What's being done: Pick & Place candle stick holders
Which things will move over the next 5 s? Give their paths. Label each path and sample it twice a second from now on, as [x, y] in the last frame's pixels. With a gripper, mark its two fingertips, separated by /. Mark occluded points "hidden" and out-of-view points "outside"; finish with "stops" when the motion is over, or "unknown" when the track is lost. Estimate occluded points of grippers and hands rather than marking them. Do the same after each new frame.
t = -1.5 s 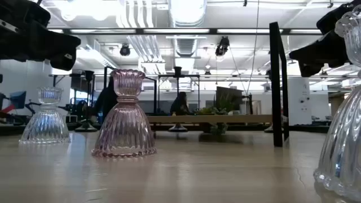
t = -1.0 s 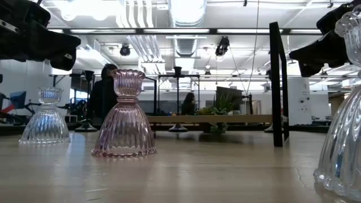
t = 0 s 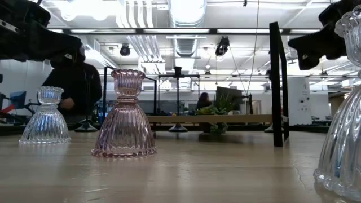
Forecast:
black metal candlestick holder: [272, 101] [272, 101] [272, 101] [272, 101] [272, 101] [272, 101] [272, 99] [270, 89] [267, 78] [255, 67] [241, 55]
robot's right gripper: [290, 42]/[290, 42] outside [270, 26]/[270, 26] [272, 56]/[272, 56] [282, 56]/[282, 56] [282, 91]/[282, 91] [274, 96]/[279, 96] [265, 100]/[270, 100] [265, 88]/[266, 88] [249, 25]/[249, 25] [236, 27]/[236, 27]

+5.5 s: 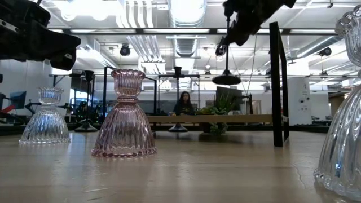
black metal candlestick holder: [227, 44] [224, 60] [222, 72] [225, 70] [228, 74] stops
robot's right gripper: [224, 42]/[224, 43] [219, 64]/[218, 64] [220, 71]/[220, 71] [222, 69]/[222, 69] [223, 74]/[223, 74] [224, 74]/[224, 74] [224, 74]/[223, 75] [225, 71]/[223, 77] [249, 69]/[245, 75] [250, 45]/[251, 46] [224, 45]/[227, 45]

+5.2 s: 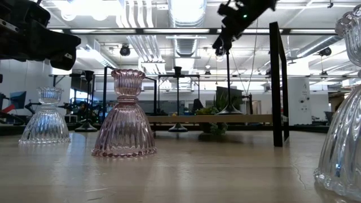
black metal candlestick holder: [178, 100] [178, 100] [178, 100] [178, 100] [177, 99] [179, 97] [184, 88] [191, 79] [199, 70] stops
robot's right gripper: [213, 48]/[214, 48] [196, 71]/[197, 72] [187, 82]/[188, 84] [182, 81]/[182, 83] [177, 77]/[178, 78] [176, 86]/[176, 87] [183, 72]/[183, 72] [192, 41]/[192, 41] [194, 44]/[194, 44] [193, 52]/[193, 52] [202, 50]/[202, 50]

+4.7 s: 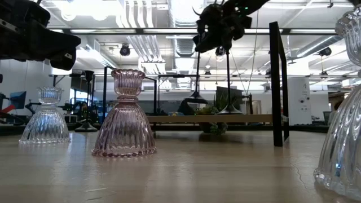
black metal candlestick holder: [197, 67] [201, 73] [204, 72] stops
robot's right gripper: [198, 48]/[198, 48] [200, 54]/[200, 54] [202, 55]/[202, 55] [201, 62]/[201, 62] [202, 63]/[200, 63] [204, 66]/[199, 69] [209, 60]/[202, 64] [225, 54]/[219, 59] [269, 45]/[266, 50] [282, 48]/[282, 48] [295, 35]/[295, 35]

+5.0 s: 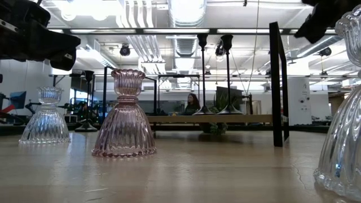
black metal candlestick holder: [87, 101] [87, 101] [87, 101] [87, 101] [87, 101] [87, 101] [87, 101] [87, 101] [87, 101] [89, 101] [95, 98]
robot's left gripper: [79, 53]/[78, 52] [80, 51]/[79, 50] [80, 49]/[79, 48] [81, 45]/[80, 44] [89, 42]/[89, 42] [84, 60]/[87, 60] [75, 73]/[83, 75] [73, 83]/[83, 84] [77, 90]/[86, 91] [83, 95]/[91, 96] [97, 98]/[98, 98]
robot's right gripper: [295, 35]/[295, 35] [313, 19]/[313, 19] [317, 16]/[317, 16] stops

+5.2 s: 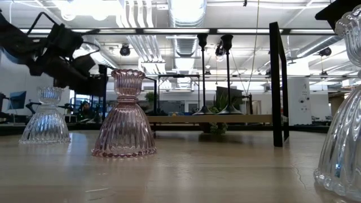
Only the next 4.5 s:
black metal candlestick holder: [99, 95] [112, 55] [134, 39] [160, 31] [172, 43] [176, 58] [180, 65] [182, 72] [181, 75] [182, 67]
robot's left gripper: [101, 92]/[102, 92] [112, 55]/[113, 55] [136, 12]/[136, 12] [164, 23]/[164, 22] [176, 46]/[176, 46] [177, 60]/[177, 59] [183, 65]/[183, 64] [183, 76]/[183, 76] [183, 77]/[183, 77] [185, 64]/[185, 64]

